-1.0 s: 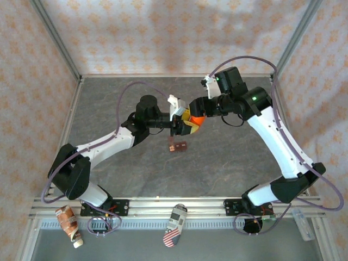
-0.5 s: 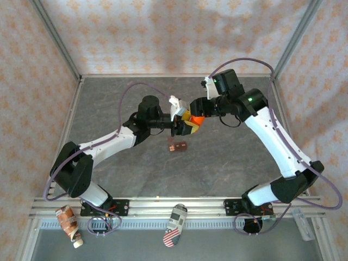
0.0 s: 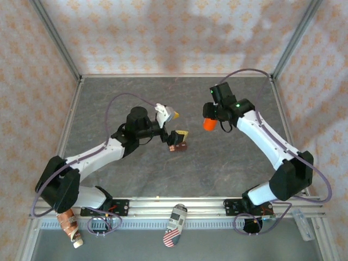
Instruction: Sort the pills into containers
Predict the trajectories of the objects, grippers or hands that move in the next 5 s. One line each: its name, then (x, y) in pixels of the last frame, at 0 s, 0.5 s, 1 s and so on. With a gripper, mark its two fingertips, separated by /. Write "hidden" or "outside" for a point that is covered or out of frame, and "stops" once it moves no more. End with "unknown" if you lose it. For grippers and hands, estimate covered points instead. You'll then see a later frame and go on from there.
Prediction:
orange pill bottle: (210, 121) (211, 123) (212, 126) (213, 128) hidden hidden hidden hidden (213, 128) stops
robot's left gripper: (179, 116)/(187, 132) (159, 106)/(175, 117) (154, 107)/(171, 116) (150, 110)/(166, 116) (159, 119)/(159, 120) (163, 124)/(163, 124) (168, 131)/(168, 131) (171, 133)/(171, 133) (173, 142)/(173, 142) (174, 146)/(174, 146) (175, 147)/(175, 147)
robot's right gripper: (208, 111)/(217, 112) (211, 122)/(220, 123) (206, 116)/(222, 118) (186, 114)/(200, 113) (181, 140)/(191, 140) (182, 142)/(189, 142) stops

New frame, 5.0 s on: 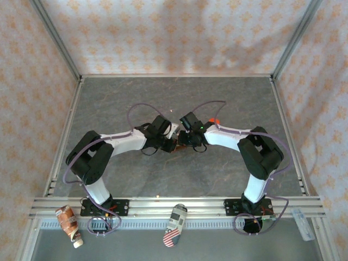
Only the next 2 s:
robot's left gripper: (175, 147)/(175, 147) (175, 148)/(175, 148) (175, 147)/(175, 147) (168, 134)/(179, 140) (113, 101)/(136, 102)
robot's right gripper: (181, 142)/(187, 142) (181, 142)/(187, 142) (181, 142)/(187, 142) (179, 133)/(187, 134) (215, 90)/(235, 97)

